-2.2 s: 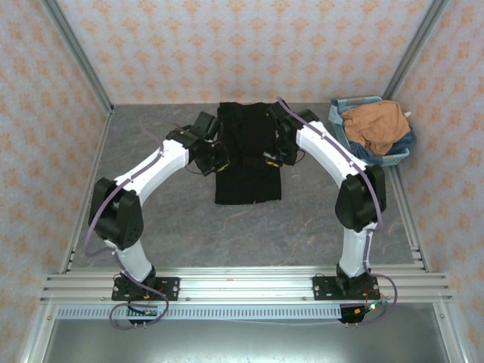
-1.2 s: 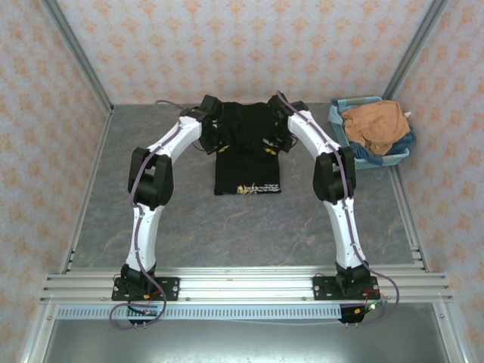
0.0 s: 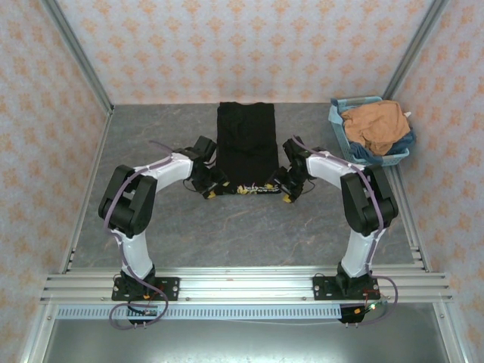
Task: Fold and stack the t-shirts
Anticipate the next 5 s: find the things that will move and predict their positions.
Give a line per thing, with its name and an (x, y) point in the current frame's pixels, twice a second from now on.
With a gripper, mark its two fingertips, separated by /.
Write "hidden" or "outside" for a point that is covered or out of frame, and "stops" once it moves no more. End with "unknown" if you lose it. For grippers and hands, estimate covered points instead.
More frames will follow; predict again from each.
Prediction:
black floral-print t-shirt: (247, 149) (249, 147) (243, 163) (238, 179) (233, 189) (231, 178) (231, 170) (230, 166) (228, 165) (234, 166) (234, 166)
robot's left gripper: (215, 193)/(225, 185) (223, 184)/(223, 184) (215, 139)/(215, 139) (210, 228)/(210, 228) (204, 234)/(204, 234) (197, 194)/(197, 193) (199, 160)/(199, 160) (197, 158)/(200, 155) (191, 146)/(199, 135) (210, 156)/(217, 149) (210, 155)/(219, 147)
robot's right gripper: (270, 188)/(283, 198) (274, 187)/(274, 187) (274, 141)/(274, 141) (272, 220)/(272, 220) (272, 229)/(272, 229) (266, 182)/(266, 182) (260, 145)/(260, 145) (249, 137)/(253, 142) (260, 136)/(267, 143) (253, 177)/(254, 179) (251, 174)/(256, 180)

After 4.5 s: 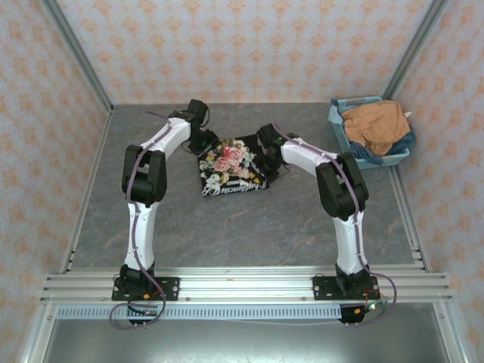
black floral-print t-shirt: (234, 166) (234, 166) (234, 166) (234, 166) (222, 159) (188, 144) (161, 136) (156, 132) stops
robot's left gripper: (211, 156)/(217, 149) (210, 154)/(219, 147) (247, 181)/(257, 169) (255, 193)/(261, 177) (253, 183)/(254, 179) (201, 162)/(201, 160) (173, 151)/(174, 149) (168, 162)/(180, 141) (145, 155)/(164, 132) (116, 194)/(143, 180) (132, 184)/(158, 176)
robot's right gripper: (253, 178)/(255, 180) (251, 174)/(256, 180) (292, 148)/(297, 161) (292, 162)/(298, 175) (291, 163)/(297, 176) (292, 164)/(298, 177) (291, 163)/(298, 176) (296, 136)/(302, 152) (302, 115)/(315, 135) (330, 149)/(356, 162) (337, 173)/(362, 182)

